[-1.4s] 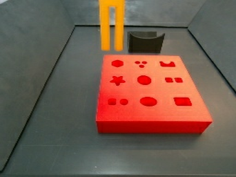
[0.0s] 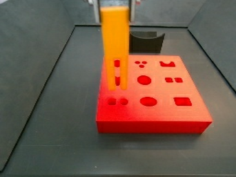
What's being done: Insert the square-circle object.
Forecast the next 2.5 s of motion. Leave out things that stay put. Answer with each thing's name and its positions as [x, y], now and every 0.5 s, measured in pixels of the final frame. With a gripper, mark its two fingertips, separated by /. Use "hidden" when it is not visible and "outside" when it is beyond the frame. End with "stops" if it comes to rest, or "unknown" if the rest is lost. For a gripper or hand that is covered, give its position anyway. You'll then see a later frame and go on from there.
orange square-circle peg: [116, 46] [113, 58] [113, 64] [113, 70] [114, 77] [113, 88]
robot gripper: [100, 23]/[131, 22] [96, 38]/[129, 37] [97, 47]/[128, 46] [98, 56]/[128, 54] [99, 65]/[128, 63] [99, 78]/[127, 78]

